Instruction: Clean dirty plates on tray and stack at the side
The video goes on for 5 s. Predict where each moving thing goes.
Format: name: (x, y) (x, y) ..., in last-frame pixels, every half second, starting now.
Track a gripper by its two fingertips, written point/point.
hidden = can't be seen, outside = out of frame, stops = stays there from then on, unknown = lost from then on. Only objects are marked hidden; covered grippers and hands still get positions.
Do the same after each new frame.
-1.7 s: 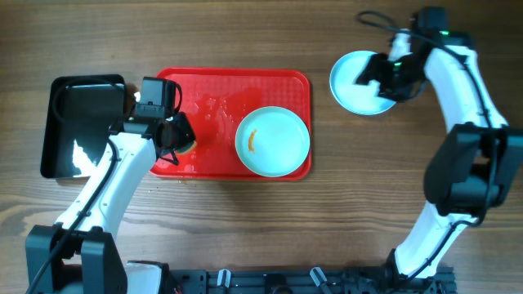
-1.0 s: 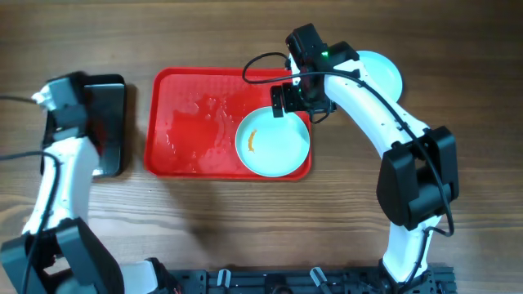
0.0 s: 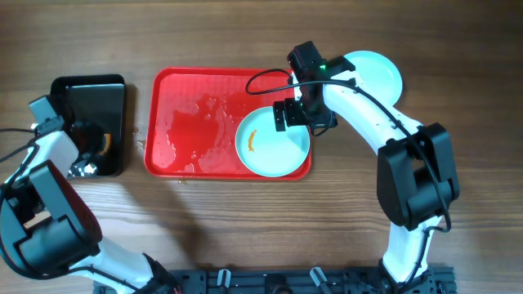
light blue plate: (272, 141) (272, 141) (272, 141) (272, 141) (272, 141) (272, 137) (272, 131) (273, 131) (271, 131) (255, 132) (221, 130)
green and orange sponge: (101, 144) (88, 132) (76, 120) (93, 109) (118, 99) (147, 95) (179, 103) (199, 112) (203, 120) (203, 121) (205, 125)
robot's left gripper: (94, 142)/(94, 142) (95, 140)/(95, 140) (74, 120)/(74, 120) (80, 117)/(80, 117) (123, 94)/(123, 94) (140, 98)/(140, 98) (179, 103)/(180, 103) (198, 115)/(198, 115) (201, 122)/(201, 122) (200, 122)/(200, 122) (201, 127)/(201, 127)
robot's right gripper: (279, 128)/(314, 125) (283, 130)/(316, 125) (282, 128)/(315, 123) (281, 131)/(313, 124) (288, 128)/(310, 121) (283, 134)/(303, 127) (286, 135)/(306, 126) (283, 114)/(309, 107) (287, 121)/(308, 115) (278, 126)/(288, 124) (254, 125)/(255, 125)

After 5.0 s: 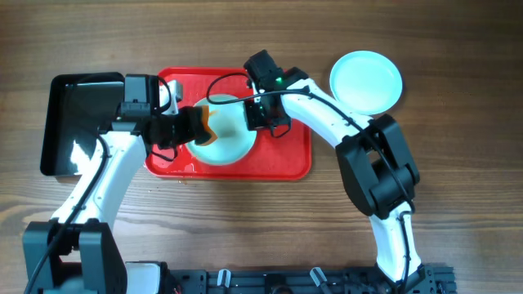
light blue plate: (221, 130) (217, 131) (215, 138) (215, 140) (212, 140) (211, 140) (216, 140) (216, 140) (214, 136) (251, 100) (294, 45)
green and orange sponge: (205, 125) (206, 126) (213, 129) (212, 131) (200, 135) (188, 138) (211, 141) (193, 149) (185, 132) (181, 136) (179, 135)
robot's left gripper: (201, 127)/(201, 127) (204, 128)/(204, 128) (213, 128)/(213, 128) (210, 133)/(210, 133) (188, 134)/(188, 133) (181, 129)/(181, 129) (216, 136)/(216, 136) (176, 151)/(176, 151) (162, 121)/(163, 121) (175, 128)/(175, 128) (174, 128)/(174, 128)
robot's right gripper: (254, 125)/(255, 125) (248, 117)/(248, 117) (244, 120)/(244, 120) (244, 123)/(244, 123) (245, 124)/(245, 124) (245, 124)/(245, 124) (246, 124)/(247, 124) (243, 127)/(243, 127) (245, 122)/(245, 122) (284, 80)/(285, 80) (324, 31)/(325, 31)

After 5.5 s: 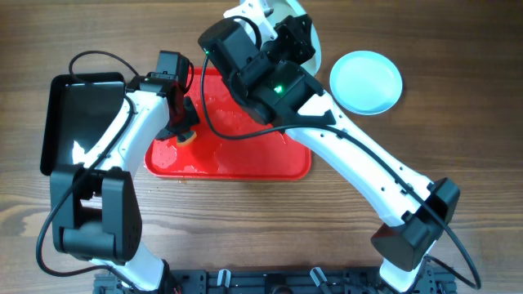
light blue plate: (288, 39) (306, 73) (361, 63) (375, 72) (367, 82) stops
green and orange sponge: (186, 136) (187, 136) (189, 135) (189, 129) (162, 120) (92, 120) (107, 128) (104, 129) stops
robot's left gripper: (179, 127)/(179, 127) (181, 128)/(181, 128) (182, 127)/(182, 127) (183, 125)/(183, 125) (165, 102)/(165, 102) (83, 115)/(83, 115) (93, 122)/(95, 120) (113, 94)/(116, 88) (138, 115)/(161, 87) stops
robot's right gripper: (307, 18)/(308, 18) (320, 57)/(320, 57) (411, 79)/(411, 79) (398, 69)/(420, 84) (298, 92)/(330, 101) (234, 121)/(269, 119) (231, 128)/(266, 126) (244, 125)/(284, 122) (276, 170)/(321, 154) (277, 169)/(323, 153) (277, 162)/(322, 147)

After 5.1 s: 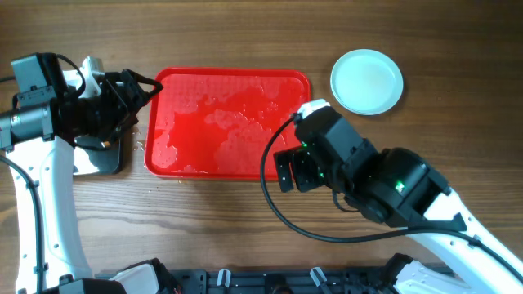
robot's left gripper: (138, 115)/(161, 87) (138, 115)/(161, 87) (138, 115)/(161, 87) (138, 115)/(161, 87) (138, 115)/(161, 87) (138, 115)/(161, 87) (138, 115)/(161, 87) (138, 115)/(161, 87) (134, 117)/(158, 89) (179, 137)/(211, 124) (181, 158)/(215, 151)
robot's right gripper: (277, 158)/(322, 144) (327, 123)/(363, 122) (352, 154)/(379, 153) (361, 154)/(392, 149) (361, 155)/(400, 147) (364, 153)/(408, 146) (369, 151)/(414, 147) stops

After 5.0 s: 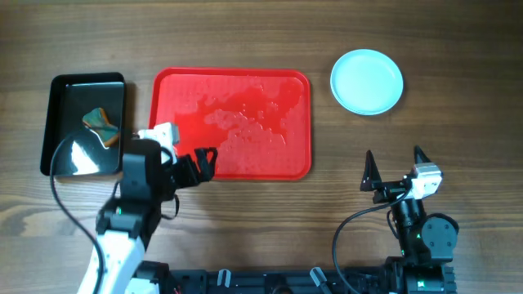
robot's left gripper: (180, 158)/(214, 152) (175, 160)/(210, 164) (151, 157)/(189, 158) (136, 157)/(176, 154) (132, 156)/(175, 155) stops

